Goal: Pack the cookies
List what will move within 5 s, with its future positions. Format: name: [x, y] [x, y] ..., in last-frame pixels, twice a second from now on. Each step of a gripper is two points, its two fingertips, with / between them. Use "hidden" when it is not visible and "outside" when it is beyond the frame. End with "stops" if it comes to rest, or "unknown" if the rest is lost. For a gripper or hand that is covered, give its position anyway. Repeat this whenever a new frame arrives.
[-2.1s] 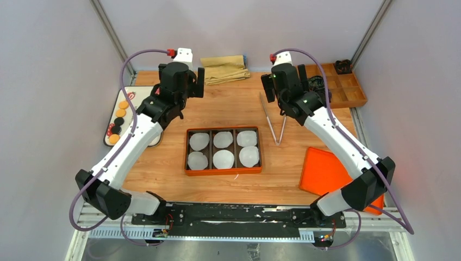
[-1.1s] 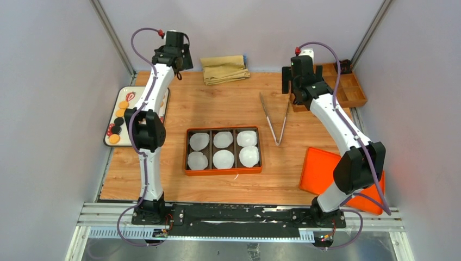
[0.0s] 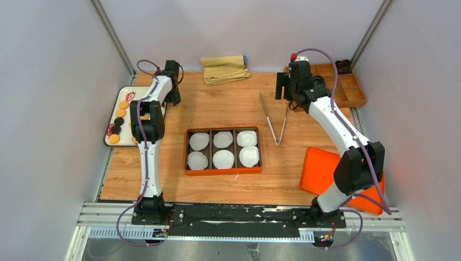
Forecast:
white strawberry-print cookie tray: [135, 116] [135, 116] [145, 116] [167, 114] [190, 110] [193, 112] stops
orange six-compartment box with paper cups: [223, 151] [223, 151] [223, 151] [229, 152] [238, 154] stops
metal tongs: [276, 118] [276, 118] [276, 118] [276, 118] [276, 118] [276, 118] [276, 118] [276, 118] [275, 118] [273, 115] [271, 102]
robot's left gripper: [163, 107]/[173, 105] [165, 107]/[172, 106] [168, 106]/[168, 106] [204, 106]/[204, 106] [218, 111]/[218, 111] [220, 116]/[220, 116] [216, 116]/[222, 117] [211, 97]/[221, 98] [209, 101]/[219, 102] stops
robot's right gripper: [280, 93]/[298, 93] [279, 93]/[297, 94] [279, 94]/[296, 95] [279, 96]/[297, 97] [280, 100]/[297, 101] [279, 112]/[295, 112] [275, 120]/[295, 120] [271, 125]/[291, 126] [267, 124]/[285, 125] [268, 122]/[281, 122] [269, 103]/[281, 102]

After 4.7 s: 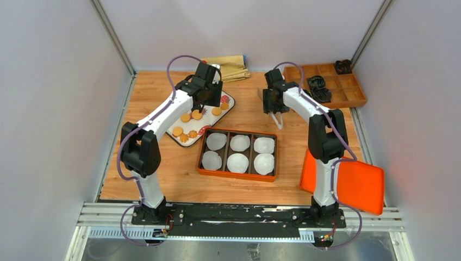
metal tongs: [272, 108] [270, 96] [252, 103] [228, 113] [216, 118] stops
robot's left gripper: [210, 102]/[219, 103] [210, 102]/[219, 103] [185, 96]/[193, 96] [183, 100]/[191, 99] [179, 96]/[189, 95] [179, 96]/[189, 95] [180, 96]/[190, 95] stops
robot's right gripper: [268, 113]/[281, 112] [268, 100]/[281, 99] [250, 106]/[261, 102] [224, 116]/[234, 110] [210, 125]/[220, 118] stops

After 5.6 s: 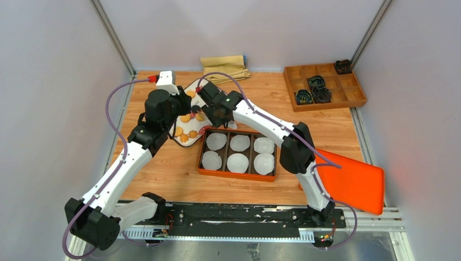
metal tongs: [215, 118] [214, 120] [211, 124] [210, 126] [213, 124] [213, 118] [212, 119] [212, 123] [211, 122] [215, 124] [229, 133]
round orange cookie: [200, 116] [200, 116] hidden hidden [197, 118] [197, 118] [197, 118] [197, 118] hidden hidden [212, 123]
robot's right gripper: [218, 124]/[225, 118] [215, 127]/[222, 121] [210, 133]/[219, 126] [208, 135]/[217, 128] [214, 129]/[217, 126] [212, 122]/[218, 118] [212, 127]/[219, 122] [212, 132]/[219, 126] [211, 128]/[218, 123] [217, 123]/[224, 118] [230, 132]/[237, 127]

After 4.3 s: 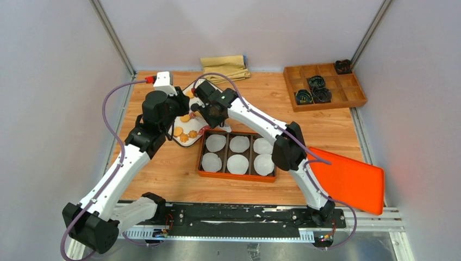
metal tongs: [210, 120] [225, 130] [231, 140] [233, 148] [230, 144] [219, 133] [215, 121] [212, 120] [209, 118] [210, 118] [223, 111]
round orange cookie: hidden [212, 123] [213, 130] [215, 141] [217, 144] stops
round black cookie: [195, 108] [195, 108] [195, 108] [195, 108] [195, 108] [195, 108] [195, 108] [195, 108] [195, 107] [197, 106] [210, 101]
robot's left gripper: [183, 97]/[188, 97] [185, 97]/[190, 97] [187, 98]/[192, 98] [185, 98]/[192, 98] [185, 98]/[192, 98] [185, 98]/[192, 98] [165, 89]/[174, 86] [140, 94]/[147, 89] [145, 96]/[153, 92] [151, 97]/[158, 93] [159, 94]/[164, 91]
robot's right gripper: [214, 126]/[220, 121] [228, 121]/[235, 115] [231, 151]/[237, 145] [233, 153]/[240, 147] [232, 152]/[239, 145] [224, 141]/[232, 134] [217, 127]/[225, 121] [212, 126]/[220, 120] [209, 124]/[217, 119] [209, 122]/[216, 118] [221, 112]/[228, 108]

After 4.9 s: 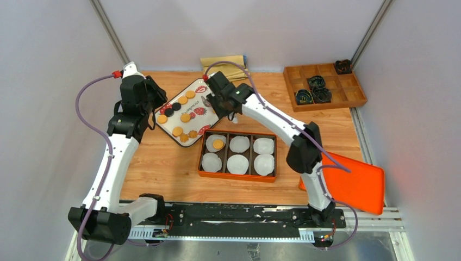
metal tongs: [220, 109] [244, 125] [249, 141] [253, 156] [248, 164] [243, 164] [243, 165] [246, 162] [252, 149] [258, 126] [264, 109]
round black cookie: [207, 99] [229, 115] [235, 132] [239, 144] hidden hidden hidden hidden hidden [238, 147] [238, 147]
robot's left gripper: [158, 94]/[164, 91] [167, 93]/[172, 91] [174, 93]/[179, 91] [173, 94]/[181, 91] [175, 93]/[182, 91] [177, 95]/[183, 93] stops
robot's right gripper: [220, 114]/[227, 110] [246, 132]/[253, 128] [253, 156]/[260, 152] [251, 157]/[264, 150] [248, 153]/[263, 145] [241, 169]/[257, 158] [239, 172]/[255, 160] [246, 167]/[251, 164] [245, 152]/[250, 149] [264, 118]/[270, 116] [266, 111]/[272, 109]

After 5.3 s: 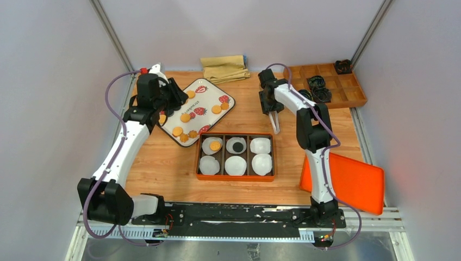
metal tongs: [271, 111] [268, 110] [269, 109] [271, 109] [275, 105] [274, 100] [272, 99] [260, 101] [244, 104] [231, 109] [227, 118]
robot's right gripper: [268, 114]/[277, 112] [260, 112]/[275, 112] [262, 112]/[275, 112] [268, 111]/[274, 111] [271, 107]/[279, 106] [270, 98]/[281, 97] [270, 105]/[281, 103] [263, 108]/[275, 106] [241, 106]/[252, 102] [225, 111]/[234, 106] [227, 124]/[236, 120]

